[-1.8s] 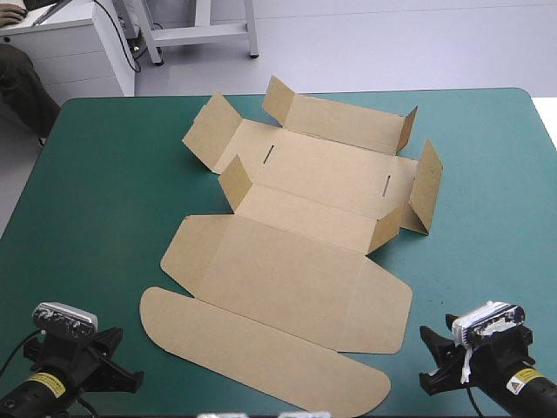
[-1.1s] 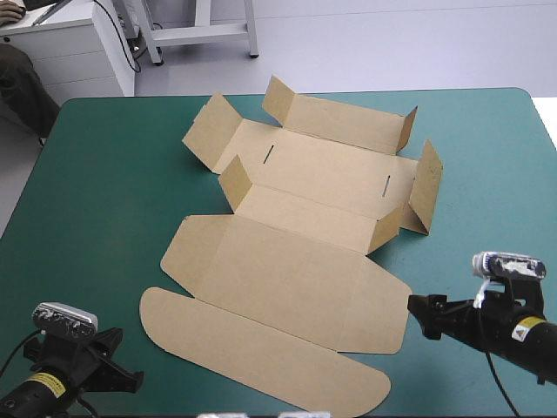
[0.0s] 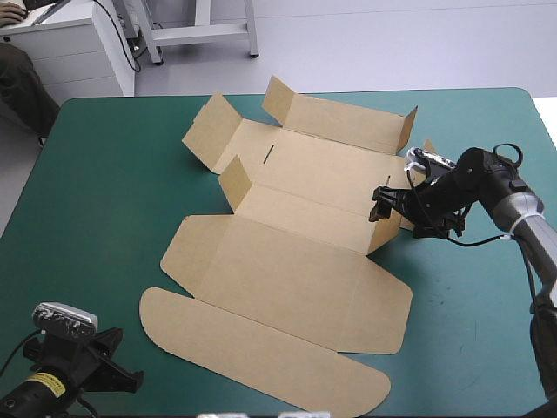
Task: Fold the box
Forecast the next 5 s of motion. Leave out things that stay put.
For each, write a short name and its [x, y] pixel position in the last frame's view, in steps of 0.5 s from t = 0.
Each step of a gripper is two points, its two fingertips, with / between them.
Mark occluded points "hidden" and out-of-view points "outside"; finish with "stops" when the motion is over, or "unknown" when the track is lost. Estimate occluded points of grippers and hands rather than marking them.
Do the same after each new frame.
brown cardboard box: [298, 237] [299, 243] [303, 244] [324, 224] [316, 234] [304, 259] [299, 270] [296, 277] [294, 282] stops
left gripper: [116, 330]/[121, 332] [116, 330]/[121, 332] [116, 329]/[121, 331] [115, 321]/[120, 323] [116, 314]/[122, 317] [117, 313]/[123, 315] [117, 313]/[123, 315] [117, 313]/[123, 315] [116, 312]/[122, 314] [110, 307]/[116, 309] [105, 302]/[111, 304]
right gripper: [371, 218]/[403, 219] [377, 220]/[395, 221] [381, 211]/[386, 211] [367, 148]/[371, 145] [326, 131]/[328, 128] [290, 152]/[291, 147] [306, 156]/[313, 146] [333, 154]/[348, 138] [363, 159]/[385, 138] [407, 198]/[430, 184] [450, 236]/[475, 230]

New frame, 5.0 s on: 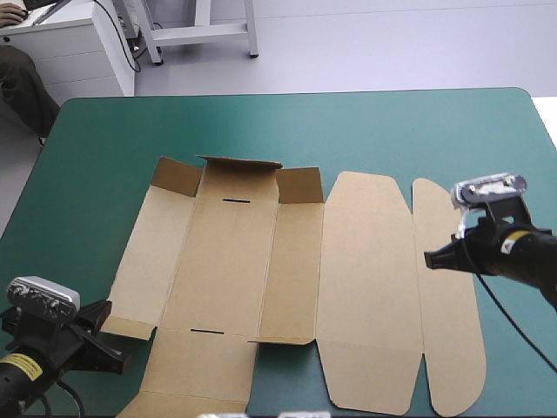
brown cardboard box: [294, 282] [294, 282] [294, 282] [294, 282] [294, 282] [294, 282] [294, 282] [294, 282] [296, 282] [300, 282] [302, 270]
left gripper: [104, 301]/[111, 304] [116, 267]/[120, 270] [128, 232]/[130, 236] [140, 197]/[140, 201] [130, 210]/[117, 223] [119, 223]/[94, 245] [126, 244]/[93, 266] [161, 275]/[129, 286] [170, 278]/[146, 284] [170, 283]/[158, 286] [168, 254]/[164, 257]
right gripper: [452, 238]/[477, 232] [453, 263]/[478, 258] [454, 289]/[479, 284] [455, 314]/[480, 310] [452, 312]/[478, 307] [449, 310]/[475, 305] [446, 309]/[472, 303] stops

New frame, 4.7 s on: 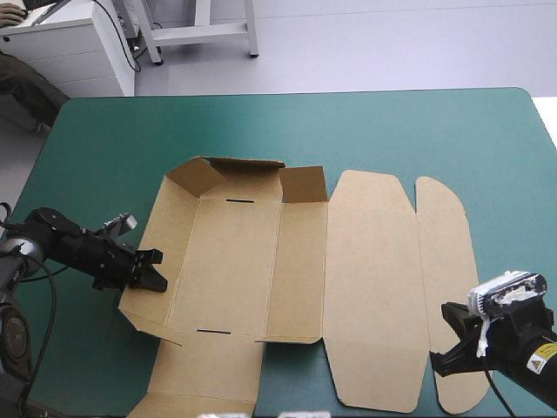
brown cardboard box: [304, 281] [300, 260] [309, 265] [318, 270] [324, 280] [304, 291] [300, 296] [299, 299] [293, 296] stops
left gripper: [166, 285]/[162, 287] [170, 229]/[166, 231] [212, 198]/[210, 198] [256, 168]/[254, 166] [266, 174]/[265, 171] [263, 185]/[262, 181] [263, 190]/[262, 186] [265, 194]/[264, 190] [257, 192]/[256, 188] stops
right gripper: [443, 307]/[469, 300] [443, 307]/[469, 300] [448, 297]/[474, 291] [452, 286]/[479, 281] [461, 280]/[492, 272] [463, 280]/[494, 272] [463, 277]/[493, 269] [463, 273]/[491, 266] [440, 209]/[476, 199] [409, 164]/[421, 159] [382, 149]/[393, 147]

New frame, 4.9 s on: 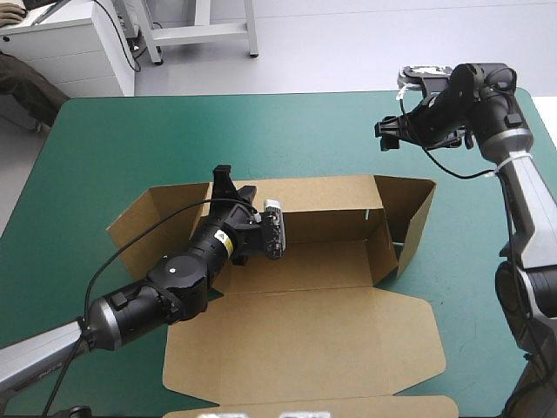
brown cardboard box: [291, 296] [289, 295] [287, 296] [286, 296] [285, 296] [285, 296] [288, 295] [305, 294] [321, 292] [330, 290] [329, 289]
left gripper: [255, 192]/[254, 187] [252, 191]/[252, 186] [252, 191]/[252, 186] [252, 191]/[251, 186] [252, 191]/[251, 186] [251, 191]/[250, 186] [253, 194]/[252, 186] [267, 208]/[264, 183] [281, 222]/[277, 180] [284, 225]/[275, 175] [227, 202]/[217, 169]
right gripper: [382, 145]/[393, 144] [385, 165]/[395, 163] [394, 197]/[402, 196] [384, 223]/[390, 222] [368, 243]/[372, 241] [349, 241]/[354, 238] [344, 233]/[349, 230] [359, 219]/[368, 216] [374, 205]/[386, 201] [385, 195]/[396, 191] [388, 193]/[395, 190]

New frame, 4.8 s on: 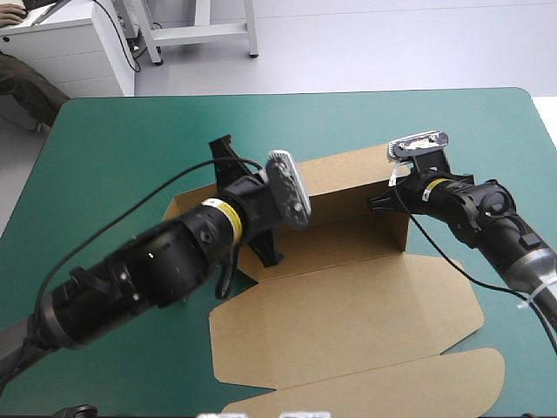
brown cardboard box: [330, 288] [328, 289] [325, 291] [314, 289] [308, 288] [310, 292] stops
left gripper: [275, 217]/[260, 170] [154, 179]/[151, 168] [87, 216]/[90, 219] [72, 253]/[77, 256] [71, 255]/[77, 257] [71, 257]/[76, 259] [70, 258]/[75, 261] [70, 259]/[75, 262] [70, 263]/[75, 266] [70, 267]/[75, 270] [69, 268]/[74, 271]
right gripper: [388, 192]/[395, 190] [389, 194]/[395, 191] [389, 193]/[395, 191] [383, 188]/[389, 185] [370, 184]/[377, 182] [360, 193]/[367, 191] [346, 184]/[366, 180] [358, 148]/[389, 146] [355, 170]/[388, 166] [348, 207]/[378, 201] [361, 211]/[382, 206]

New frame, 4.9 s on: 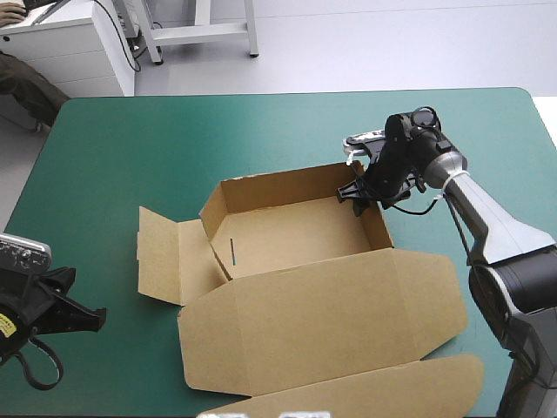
brown cardboard box: [312, 293] [331, 261] [351, 229] [364, 206] [363, 197] [357, 197] [347, 203] [332, 219] [331, 223] [329, 227] [328, 213]
left gripper: [70, 268]/[75, 271] [60, 266]/[65, 268] [50, 264]/[55, 266] [55, 252]/[60, 254] [87, 224]/[93, 225] [125, 220]/[130, 223] [142, 226]/[144, 232] [163, 219]/[164, 226] [175, 209]/[177, 215] [191, 200]/[193, 206] [209, 186]/[211, 193]
right gripper: [357, 214]/[379, 209] [397, 182]/[413, 178] [437, 149]/[447, 146] [469, 124]/[475, 122] [487, 112]/[493, 109] [486, 107]/[492, 105] [475, 109]/[481, 107] [453, 119]/[459, 117] [443, 126]/[449, 124] [431, 132]/[437, 129] [416, 119]/[422, 117]

